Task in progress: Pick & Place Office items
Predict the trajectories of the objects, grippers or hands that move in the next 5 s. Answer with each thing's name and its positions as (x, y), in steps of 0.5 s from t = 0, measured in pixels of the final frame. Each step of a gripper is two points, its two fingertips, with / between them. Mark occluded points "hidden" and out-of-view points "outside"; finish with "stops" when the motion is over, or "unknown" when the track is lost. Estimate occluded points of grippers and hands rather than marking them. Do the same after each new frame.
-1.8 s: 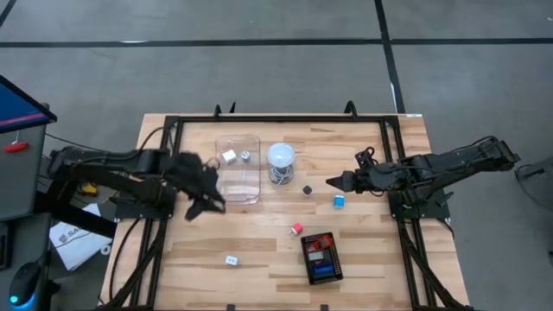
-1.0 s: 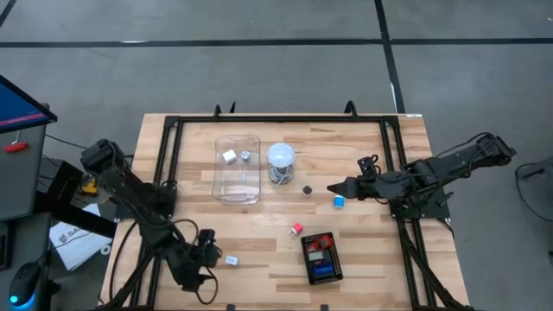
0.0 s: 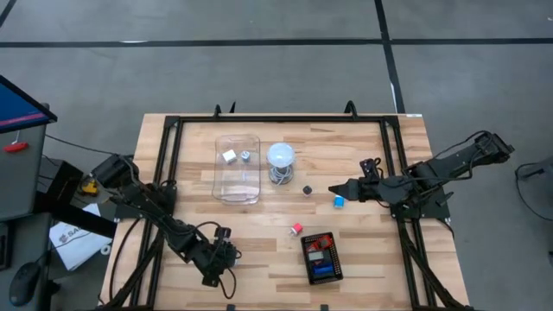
white plug adapter: hidden (226, 233) (237, 184) hidden hidden hidden (243, 165) stops
robot's left gripper: (234, 257)/(231, 266) (228, 233)/(228, 238) (235, 185)/(237, 190) (234, 158)/(237, 162) (238, 164)/(241, 168) (242, 166)/(245, 169) (238, 159)/(246, 170) (235, 162)/(238, 171) (238, 171)/(238, 185) stops
robot's right gripper: (330, 189)/(336, 188) (330, 188)/(336, 188) (330, 183)/(336, 183) (329, 179)/(335, 180) (329, 179)/(335, 179) (329, 179)/(335, 179) (329, 180)/(335, 179) (334, 190)/(344, 191) (338, 202)/(352, 204) (334, 194)/(348, 195) (332, 199)/(346, 201)

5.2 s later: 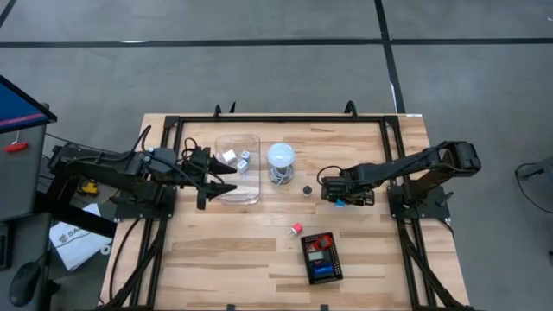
blue plug adapter: (339, 201) (340, 201) (314, 209) (301, 229) (275, 238) (269, 241) (265, 238) (261, 233) (259, 230) (254, 230) (240, 228)
robot's left gripper: (238, 170)/(238, 185) (238, 170)/(238, 185) (236, 181)/(235, 196) (263, 202)/(258, 220) (269, 213)/(261, 232) (264, 227)/(254, 246) (265, 226)/(255, 245) (265, 226)/(255, 245) (266, 226)/(260, 239) (263, 231)/(257, 242) (248, 226)/(243, 235)
robot's right gripper: (335, 200)/(348, 202) (336, 203)/(343, 204) (309, 210)/(313, 210) (299, 232)/(299, 233) (273, 245)/(271, 247) (268, 244)/(265, 246) (264, 240)/(262, 243) (259, 234)/(257, 236) (257, 231)/(255, 233) (255, 231)/(253, 233) (257, 234)/(252, 238)

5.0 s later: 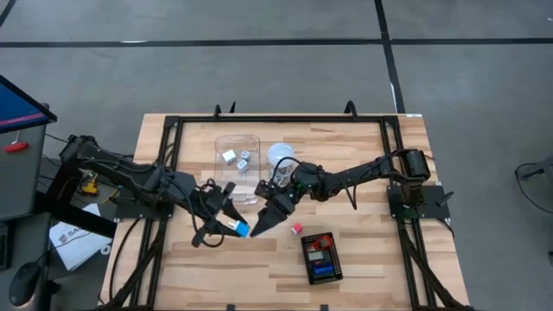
blue plug adapter: (240, 228) (224, 199) (220, 188) (225, 173) (228, 167) (230, 166) (231, 169) stops
robot's left gripper: (248, 226)/(243, 235) (229, 194)/(228, 203) (220, 183)/(223, 191) (227, 171)/(230, 178) (230, 166)/(232, 173) (230, 162)/(232, 168) (231, 163)/(233, 170) (231, 157)/(234, 168) (229, 146)/(233, 159) stops
robot's right gripper: (257, 234)/(252, 238) (258, 247)/(259, 246) (295, 237)/(301, 226) (332, 198)/(344, 187) (324, 207)/(333, 192) (310, 207)/(320, 192) (306, 197)/(316, 184) (306, 194)/(316, 181) (303, 197)/(314, 187) (301, 197)/(312, 187) (305, 195)/(309, 191)

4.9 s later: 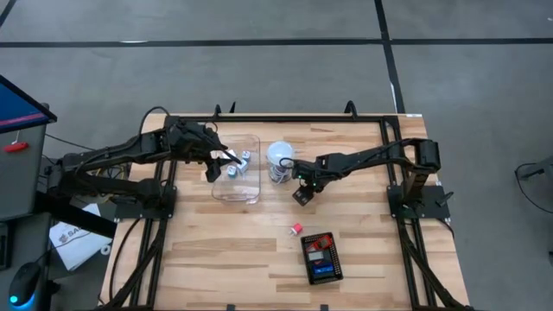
robot's left gripper: (228, 148)/(232, 160) (230, 153)/(233, 163) (215, 181)/(216, 191) (201, 195)/(202, 202) (204, 199)/(205, 206) (204, 199)/(205, 205) (204, 199)/(205, 205) (205, 198)/(206, 204) (211, 198)/(213, 204) (222, 206)/(223, 211) (223, 215)/(224, 220)
robot's right gripper: (304, 194)/(310, 188) (301, 209)/(305, 205) (280, 213)/(282, 207) (246, 198)/(249, 192) (243, 192)/(246, 186) (243, 187)/(247, 181) (243, 187)/(250, 175) (259, 188)/(266, 179) (305, 131)/(306, 131) (308, 118)/(308, 118) (315, 157)/(315, 157)

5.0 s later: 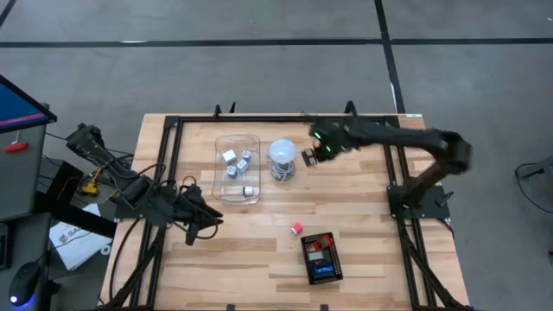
red plug adapter: (296, 229) (296, 229) (296, 229) (296, 229) (296, 229) (296, 229) (296, 229) (296, 229) (296, 227) (296, 227) (269, 219)
robot's left gripper: (223, 215)/(224, 220) (227, 221)/(227, 224) (231, 226)/(231, 226) (234, 232)/(234, 232) (240, 239)/(239, 243) (273, 240)/(272, 257) (291, 227)/(293, 241) (294, 222)/(297, 238) (296, 221)/(299, 234) (296, 224)/(298, 231) (278, 217)/(279, 225)
robot's right gripper: (315, 157)/(315, 157) (315, 199)/(315, 199) (310, 220)/(310, 220) (308, 218)/(308, 218) (305, 215)/(305, 215) (312, 216)/(312, 216) (315, 219)/(315, 219) stops

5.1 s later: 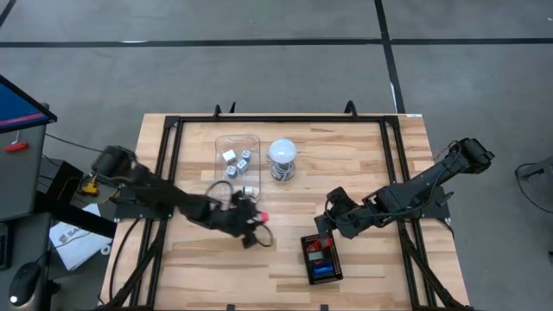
red plug adapter: (262, 217) (228, 172) (237, 171) (245, 175) (250, 183) stops
robot's left gripper: (265, 215)/(267, 222) (229, 173)/(233, 178) (236, 167)/(239, 173) (244, 168)/(247, 175) (247, 160)/(250, 173) (226, 175)/(225, 182) (216, 183)/(216, 187) (219, 182)/(219, 185) (219, 180)/(219, 182) stops
robot's right gripper: (316, 219)/(316, 219) (314, 217)/(314, 217) (314, 213)/(314, 213) (316, 213)/(316, 213) (317, 213)/(317, 213) (319, 212)/(319, 212) (320, 217)/(320, 217) (320, 218)/(320, 218) (319, 215)/(319, 215) (287, 199)/(287, 199) (312, 185)/(312, 185)

